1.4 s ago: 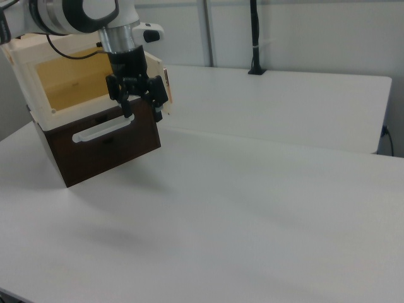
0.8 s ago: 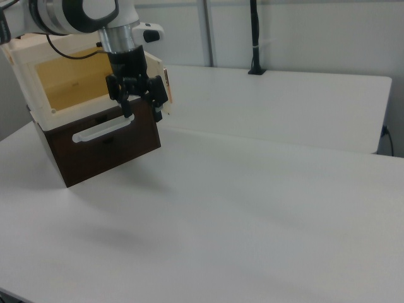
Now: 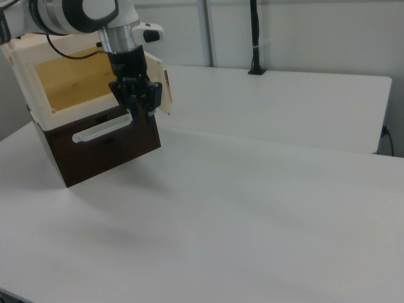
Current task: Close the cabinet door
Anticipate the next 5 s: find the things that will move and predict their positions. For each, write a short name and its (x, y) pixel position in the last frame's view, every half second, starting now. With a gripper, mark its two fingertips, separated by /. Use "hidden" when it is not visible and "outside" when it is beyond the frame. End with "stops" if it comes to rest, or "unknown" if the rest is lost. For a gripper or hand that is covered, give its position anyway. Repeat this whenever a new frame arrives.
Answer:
cream cabinet door with orange handle: (146, 76) (146, 76) (146, 76) (146, 76) (131, 79) (115, 83) (94, 79) (88, 78) stops
gripper: (153, 124)/(138, 122) (146, 124)/(145, 124) (158, 92)/(157, 92) (171, 44)/(171, 44) (165, 54)/(165, 54) (132, 80)/(132, 79) (117, 79)/(117, 79) (105, 82)/(105, 82) (60, 74)/(60, 74) (60, 73)/(60, 73) (100, 98)/(99, 98)

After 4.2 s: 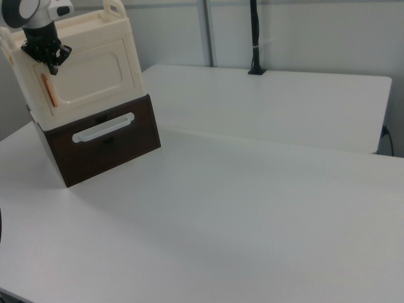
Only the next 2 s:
gripper: (56, 73)/(55, 73) (68, 75)/(68, 75) (120, 110)/(120, 110) (141, 125)/(139, 125) (146, 126)/(128, 123)

